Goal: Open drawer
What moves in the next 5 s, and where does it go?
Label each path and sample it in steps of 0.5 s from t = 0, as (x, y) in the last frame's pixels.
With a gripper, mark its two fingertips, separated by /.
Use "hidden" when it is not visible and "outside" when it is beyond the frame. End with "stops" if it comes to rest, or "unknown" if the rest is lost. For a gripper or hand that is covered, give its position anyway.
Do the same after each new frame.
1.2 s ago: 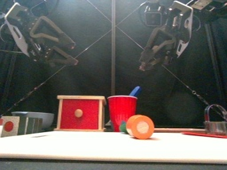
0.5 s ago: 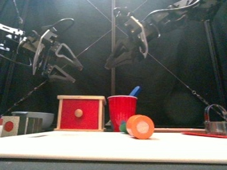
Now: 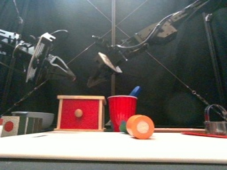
red drawer with wooden knob: (80, 114) (80, 114) (80, 114) (80, 114) (80, 114) (80, 114) (78, 113) (75, 112) stops
left gripper: (75, 79)/(67, 79) (78, 86)/(69, 91) (81, 93)/(71, 103) (84, 100)/(73, 114) (87, 108)/(77, 120) (86, 112)/(80, 119) (85, 111)/(78, 119) (82, 111)/(74, 119) (83, 110)/(75, 119) (82, 112)/(74, 120) (82, 112)/(74, 120)
right gripper: (89, 87)/(88, 85) (86, 91)/(84, 89) (82, 95)/(80, 93) (79, 98)/(77, 97) stops

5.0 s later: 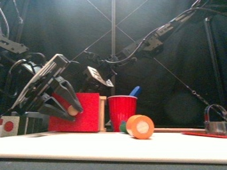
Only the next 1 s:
left gripper: (82, 112)/(74, 120) (74, 102)/(65, 114) (66, 92)/(55, 109)

